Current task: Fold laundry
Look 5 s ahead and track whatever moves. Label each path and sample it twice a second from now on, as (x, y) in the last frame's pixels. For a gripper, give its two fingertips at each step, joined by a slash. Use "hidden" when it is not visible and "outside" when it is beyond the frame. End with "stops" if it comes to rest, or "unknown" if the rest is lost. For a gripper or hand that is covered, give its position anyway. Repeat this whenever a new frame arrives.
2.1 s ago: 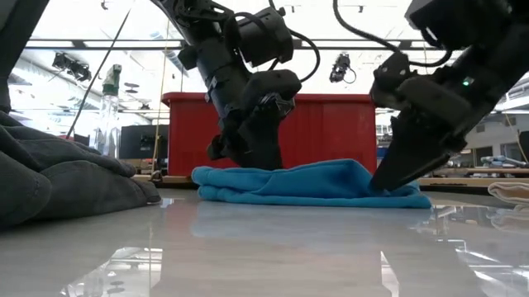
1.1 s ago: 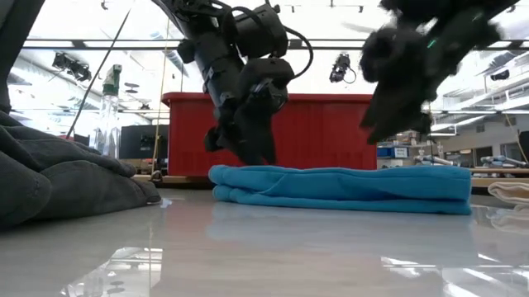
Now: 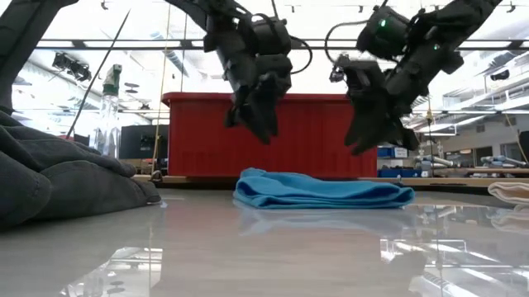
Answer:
blue shorts: (321, 191) (321, 191) (319, 191) (315, 184) (308, 166) (300, 132) (317, 135) (342, 91) (360, 100) (351, 178) (348, 167)
robot's left gripper: (267, 144)/(275, 136) (222, 164)/(233, 156) (232, 196)/(253, 178) (252, 200)/(264, 188) (268, 143)/(268, 142) (271, 89)/(271, 89) (283, 112)/(283, 112) (301, 63)/(301, 62) (295, 65)/(295, 65) (301, 166)/(302, 166) (304, 153)/(304, 154)
robot's right gripper: (345, 145)/(353, 154) (333, 158)/(352, 177) (306, 174)/(326, 198) (280, 183)/(293, 198) (288, 138)/(289, 139) (303, 98)/(304, 99) (324, 126)/(325, 127) (329, 60)/(330, 61) (351, 72)/(352, 74) (348, 175)/(348, 175) (345, 157)/(346, 156)

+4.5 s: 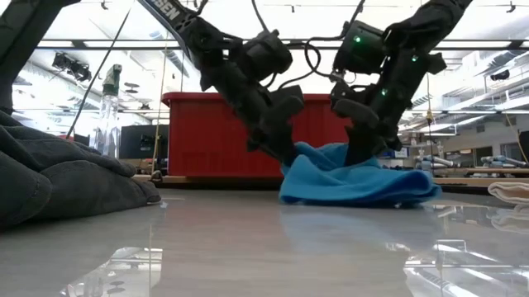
blue shorts: (351, 179) (348, 167) (345, 164) (341, 164) (339, 163) (336, 156) (334, 151) (331, 145) (330, 136) (333, 135) (346, 139)
robot's left gripper: (300, 167)/(301, 167) (303, 154)/(303, 155) (313, 147)/(312, 147) (319, 139)/(319, 140) (319, 141)/(319, 142) (322, 123)/(322, 124) (322, 117)/(322, 118) (314, 122)/(314, 123) (290, 118)/(294, 120) (286, 96)/(289, 96) (261, 109)/(263, 103)
robot's right gripper: (348, 176)/(349, 177) (344, 154)/(345, 154) (352, 137)/(360, 144) (348, 134)/(357, 152) (347, 121)/(353, 142) (352, 120)/(357, 142) (347, 103)/(349, 125) (335, 106)/(336, 108) (345, 67)/(345, 68) (339, 45)/(339, 48) (359, 84)/(363, 95)

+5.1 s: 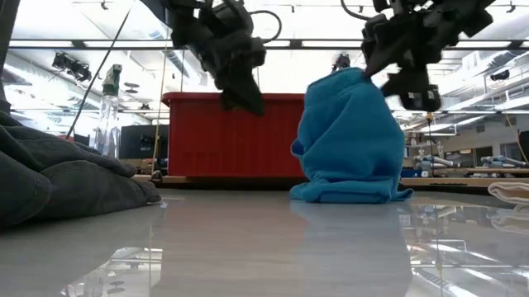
blue shorts: (350, 139) (344, 163) (343, 177) (349, 177) (353, 153) (374, 141) (423, 177) (407, 179) (391, 181) stops
robot's left gripper: (263, 113)/(265, 105) (273, 109)/(275, 97) (226, 158)/(233, 143) (219, 156)/(223, 141) (232, 158)/(238, 146) (245, 132)/(250, 124) (283, 131)/(278, 132) (300, 155)/(294, 160) (278, 157)/(273, 161) (275, 158)/(261, 164) (296, 192)/(279, 204)
robot's right gripper: (367, 78)/(375, 100) (402, 97)/(409, 122) (316, 125)/(313, 133) (314, 161)/(308, 169) (330, 95)/(330, 95) (393, 90)/(393, 91) (442, 116)/(447, 135) (365, 145)/(373, 151) (319, 188)/(319, 189) (328, 130)/(331, 138) (385, 107)/(387, 118)

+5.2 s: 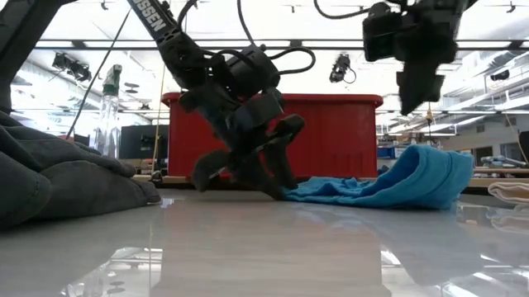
blue shorts: (391, 182) (386, 184) (381, 185) (376, 186) (376, 186) (378, 190) (392, 190) (396, 191) (382, 191) (347, 134) (335, 95)
robot's left gripper: (291, 207)/(279, 216) (256, 215)/(256, 214) (281, 191)/(279, 188) (316, 129)/(314, 119) (273, 136)/(260, 133) (258, 191)/(239, 203) (286, 182)/(261, 194) (299, 193)/(281, 204) (284, 219)/(281, 221) (262, 100)/(261, 100) outside
robot's right gripper: (408, 101)/(408, 114) (420, 120)/(418, 126) (452, 138)/(448, 143) (461, 128)/(449, 135) (470, 159)/(439, 154) (486, 193)/(451, 184) outside/(484, 168) outside/(506, 178) (495, 220)/(482, 214) (459, 66)/(459, 66) outside

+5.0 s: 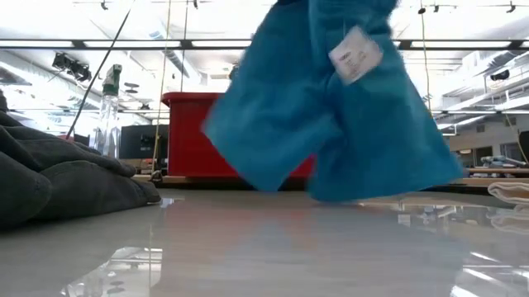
blue shorts: (335, 95) (328, 91) (336, 100) (343, 110) (346, 124) (335, 151) (326, 155) (318, 160) (324, 142) (339, 109) (335, 78)
robot's left gripper: outside outside outside outside (329, 31)/(328, 31) (306, 88)/(306, 88) (280, 117)/(280, 116) (277, 119)/(277, 118) (281, 112)/(281, 111) (291, 28)/(290, 27) outside
robot's right gripper: outside outside outside outside outside/(328, 2) (388, 67)/(376, 77) (383, 146)/(381, 148) (350, 177)/(356, 169) (354, 105)/(353, 105) (428, 32)/(425, 33) outside

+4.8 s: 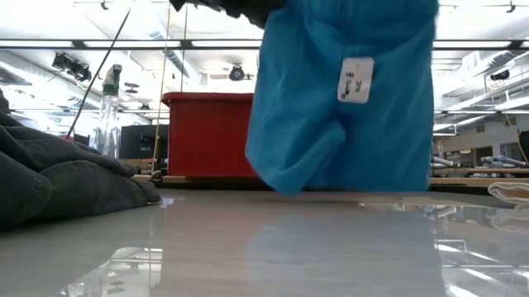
blue shorts: (345, 89) (318, 62) (320, 61) (322, 60) (323, 59) (321, 58) (342, 46) (353, 33) (333, 30) (337, 33) (337, 35)
robot's left gripper: (284, 2)/(284, 1) outside outside outside outside outside (293, 8)/outside (292, 35)/(292, 11) (314, 5)/outside (310, 12)/outside (309, 4)/outside

